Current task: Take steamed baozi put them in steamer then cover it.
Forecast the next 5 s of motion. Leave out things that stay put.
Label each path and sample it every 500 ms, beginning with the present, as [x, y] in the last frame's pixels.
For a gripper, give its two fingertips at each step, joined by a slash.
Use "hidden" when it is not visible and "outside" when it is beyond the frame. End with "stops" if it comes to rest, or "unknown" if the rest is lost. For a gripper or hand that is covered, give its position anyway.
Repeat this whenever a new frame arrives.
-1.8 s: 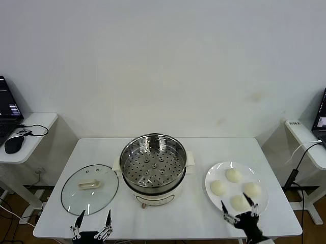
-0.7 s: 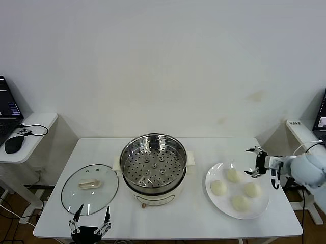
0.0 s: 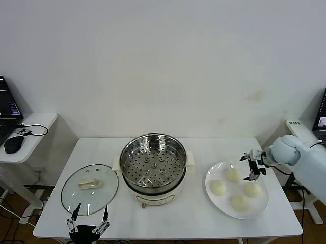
white baozi: [233, 175] [233, 175] [233, 175] [234, 168] [234, 161] [232, 148] [193, 126] [158, 139] [151, 148] stops
robot's left gripper: [80, 204]/[106, 206] [78, 203]/[103, 204] [77, 203]/[103, 204] [75, 203]/[101, 204] [75, 202]/[101, 203] [77, 200]/[102, 202] [72, 199]/[98, 201] [65, 198]/[92, 198] [63, 196]/[90, 196] [63, 196]/[90, 196] [62, 193]/[90, 194]
robot's right gripper: [239, 164]/[242, 181] [232, 165]/[236, 182] [232, 168]/[235, 183] [234, 170]/[236, 182] [237, 165]/[239, 176] [222, 133]/[225, 145] [175, 124]/[181, 135] [150, 138]/[160, 146] [146, 146]/[157, 151] [144, 144]/[160, 150] [159, 131]/[175, 144]

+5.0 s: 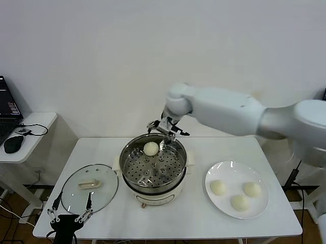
white baozi: [218, 188] [218, 188] [218, 188] [218, 188] [218, 188] [218, 188] [219, 171] [211, 152] [172, 139] [143, 151] [138, 160]
robot's left gripper: [62, 193]/[90, 194] [63, 191]/[91, 192] [61, 193]/[88, 194] [61, 193]/[88, 194] [60, 194]/[87, 195] [60, 194]/[87, 195] [61, 192]/[88, 193] [62, 189]/[89, 191] [58, 187]/[85, 187] [55, 186]/[84, 186] [55, 186]/[83, 186]
robot's right gripper: [159, 131]/[175, 144] [204, 143]/[215, 161] [219, 165]/[228, 184] [221, 177]/[228, 196] [217, 179]/[223, 196] [219, 181]/[223, 194] [221, 172]/[225, 184] [207, 137]/[210, 150] [161, 133]/[163, 146] [142, 149]/[144, 162] [139, 156]/[141, 169]

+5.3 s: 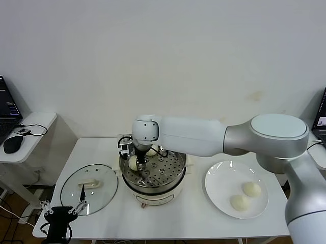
white baozi: [240, 203] [240, 203] [240, 203] [240, 203] [240, 203] [240, 203] [240, 203] [241, 193] [230, 171] [199, 142] [160, 152]
robot's left gripper: [55, 186]/[83, 186] [58, 184]/[86, 184] [61, 186]/[89, 188] [61, 191]/[89, 192] [60, 193]/[88, 194] [59, 193]/[86, 194] [58, 193]/[86, 193] [58, 192]/[86, 193] [60, 190]/[87, 191] [58, 190]/[85, 190] [53, 189]/[81, 188]
robot's right gripper: [138, 154]/[140, 171] [161, 139]/[165, 158] [212, 152]/[218, 172] [237, 178]/[244, 198] [242, 191]/[250, 211] [240, 193]/[247, 212] [238, 196]/[244, 212] [239, 191]/[243, 204] [234, 160]/[237, 173] [188, 133]/[193, 146] [153, 149]/[163, 160]

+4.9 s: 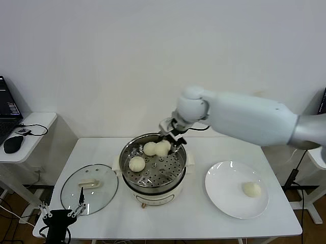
white baozi: [162, 148] [152, 166] [155, 176] stops
white baozi: [252, 189] [252, 189] [252, 189] [252, 189] [252, 189] [252, 189] [252, 189] [252, 189] [252, 189] [251, 188] [243, 176]
robot's right gripper: [157, 146]/[166, 157] [147, 164]/[159, 171] [149, 174]/[163, 179] [148, 163]/[167, 172] [184, 140]/[198, 156] [232, 157]/[242, 176] [252, 175]/[260, 194] [254, 181]/[261, 200] [251, 181]/[257, 198] [250, 184]/[254, 196] [248, 175]/[252, 187]

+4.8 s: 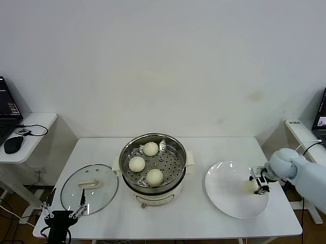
white baozi: [251, 187] [230, 160] [202, 143] [172, 148] [165, 158] stops
robot's left gripper: [55, 190]/[83, 190] [59, 188]/[87, 189] [60, 187]/[88, 188] [57, 186]/[85, 186] [56, 186]/[84, 186] [56, 187]/[85, 186] [61, 187]/[89, 187] [67, 190]/[93, 190] [68, 187]/[91, 195] [78, 186]/[87, 199] [78, 180]/[83, 193]
robot's right gripper: [250, 181]/[254, 193] [236, 156]/[240, 169] [197, 132]/[200, 146] [170, 144]/[172, 157] [168, 153]/[170, 166] [170, 146]/[172, 164] [179, 137]/[175, 156] [194, 128]/[180, 144] [232, 146]/[211, 152] [265, 172]/[242, 173] [277, 185]/[252, 184]

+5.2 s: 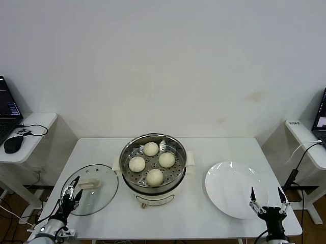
glass lid with cream handle: [90, 190] [90, 190] [90, 190] [88, 188] [88, 182] [92, 170] [97, 157] [122, 155] [146, 159] [152, 160] [153, 161]
robot's left gripper: [78, 177]/[82, 190] [83, 169]/[86, 181] [85, 166]/[88, 176] [85, 171]/[86, 173] [80, 166]/[81, 167] [67, 149]/[68, 151] [85, 133]/[86, 135] [118, 131]/[118, 133] [144, 137]/[144, 139] [151, 136]/[151, 137] [151, 138]/[151, 139]
robot's right gripper: [277, 188]/[253, 187] [283, 193]/[258, 191] [283, 195]/[258, 193] [280, 195]/[256, 193] [276, 194]/[252, 193] [270, 193]/[246, 193] [259, 195]/[237, 196] [254, 195]/[232, 196] [253, 197]/[231, 199] [250, 197]/[228, 199] [248, 198]/[227, 200]

